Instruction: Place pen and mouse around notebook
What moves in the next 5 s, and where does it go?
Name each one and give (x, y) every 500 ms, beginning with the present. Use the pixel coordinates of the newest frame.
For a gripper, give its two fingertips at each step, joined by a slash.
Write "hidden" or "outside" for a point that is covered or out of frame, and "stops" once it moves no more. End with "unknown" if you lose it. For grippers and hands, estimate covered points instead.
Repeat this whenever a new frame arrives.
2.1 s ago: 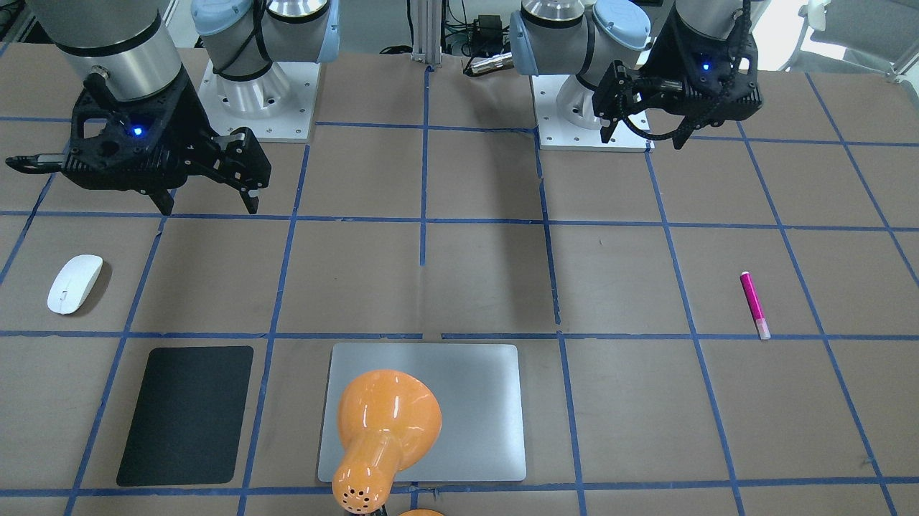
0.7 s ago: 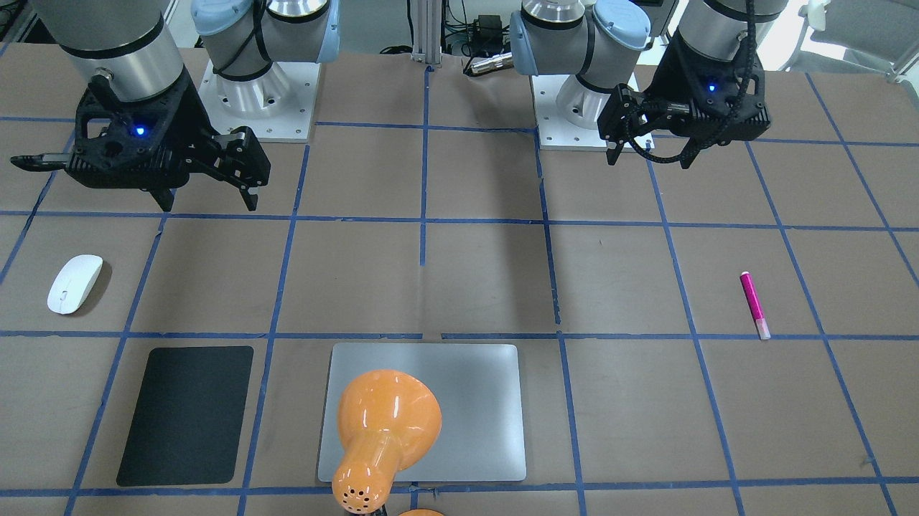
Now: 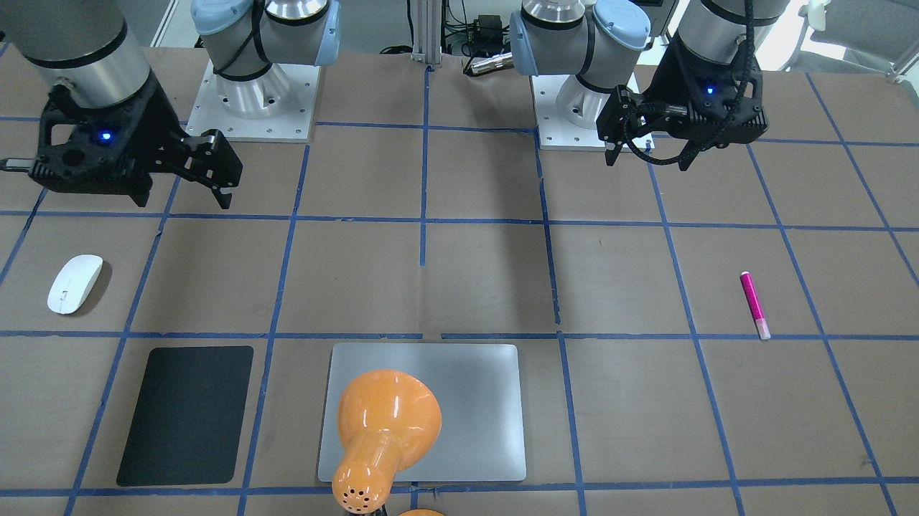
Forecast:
white computer mouse: (75, 284) (75, 284) (75, 284) (75, 284) (73, 284) (70, 284) (67, 284) (62, 294) (99, 329) (150, 371) (197, 408)
robot's left gripper: (677, 167)/(610, 163) (678, 173)/(612, 170) (745, 196)/(685, 201) (817, 239)/(760, 238) (828, 273)/(776, 270) (793, 285)/(748, 281) (781, 297)/(738, 293) (776, 307)/(736, 303) (769, 308)/(738, 305) (757, 307)/(749, 306) (774, 308)/(765, 308)
robot's right gripper: (224, 203)/(149, 201) (128, 213)/(59, 215) (95, 251)/(38, 248) (101, 267)/(52, 266) (102, 276)/(52, 276) (100, 276)/(52, 276) (91, 272)/(57, 272) (82, 273)/(45, 274) (144, 329)/(103, 336) (203, 381)/(164, 387) (221, 388)/(183, 393)

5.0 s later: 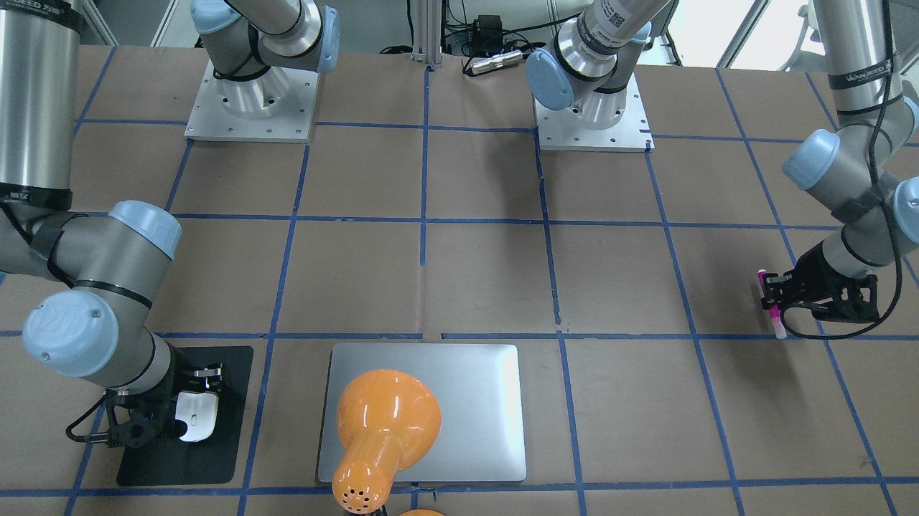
pink pen: (771, 304) (750, 321) (720, 337) (634, 339) (563, 333) (505, 319) (464, 306) (435, 294) (430, 291) (424, 288) (422, 288)
robot's left gripper: (771, 307)/(762, 307) (782, 326)/(773, 327) (722, 339)/(714, 343) (630, 342)/(624, 348) (561, 334)/(556, 341) (503, 320)/(499, 328) (458, 300)/(455, 308) (438, 292)/(435, 300) (432, 289)/(430, 297) (427, 286)/(425, 294) (426, 283)/(423, 295)
robot's right gripper: (221, 388)/(183, 393) (222, 387)/(176, 392) (203, 369)/(138, 373) (220, 259)/(147, 265) (251, 182)/(176, 183) (269, 196)/(196, 196) (250, 223)/(179, 221) stops

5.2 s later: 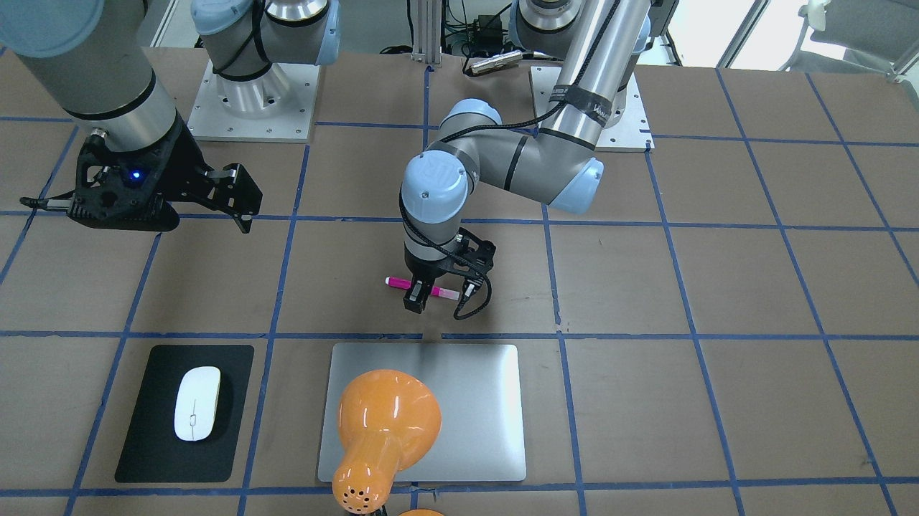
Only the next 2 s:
robot's left gripper: (432, 278)/(421, 304) (484, 292)/(448, 324) (570, 298)/(518, 313) (643, 245)/(583, 255) (677, 202)/(613, 204)

